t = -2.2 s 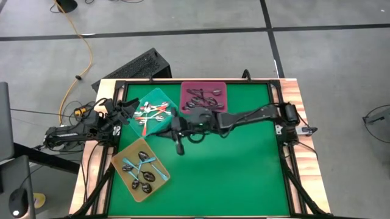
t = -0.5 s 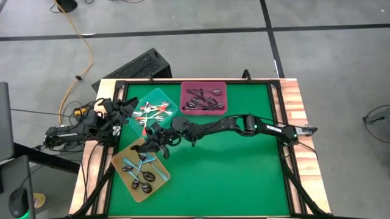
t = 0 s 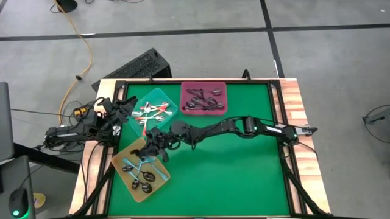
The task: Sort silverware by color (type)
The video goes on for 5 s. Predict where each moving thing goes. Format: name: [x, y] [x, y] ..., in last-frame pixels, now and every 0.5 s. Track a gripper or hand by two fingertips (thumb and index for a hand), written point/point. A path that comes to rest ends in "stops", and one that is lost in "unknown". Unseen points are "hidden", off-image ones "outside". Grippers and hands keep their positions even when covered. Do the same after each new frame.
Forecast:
blue-handled spoon: [142, 153] [140, 153] [143, 155] [149, 166] [152, 170] stops
robot's left gripper: [136, 97]/[137, 99] [136, 97]/[137, 99] [136, 96]/[137, 99] [136, 96]/[137, 99] [135, 96]/[137, 99] [135, 96]/[136, 100] [138, 101]/[138, 107] [137, 100]/[138, 106] [138, 100]/[139, 107] [143, 104]/[145, 110] [148, 108]/[149, 115]
robot's right gripper: [137, 156]/[137, 156] [135, 156]/[135, 156] [136, 153]/[134, 152] [140, 159]/[136, 156] [145, 139]/[141, 137] [166, 120]/[157, 117] [205, 99]/[200, 90] [249, 96]/[246, 85] [266, 107]/[265, 97] [261, 115]/[260, 106] [251, 118]/[250, 110]

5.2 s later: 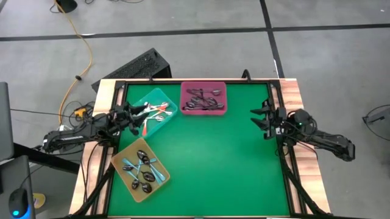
human hand: outside outside outside outside [2, 209]/[14, 199] [6, 203]/[18, 194] [10, 198]/[22, 189] [10, 198]/[20, 190] stops
robot's right gripper: [250, 118]/[250, 110] [248, 119]/[247, 112] [244, 123]/[244, 116] stops

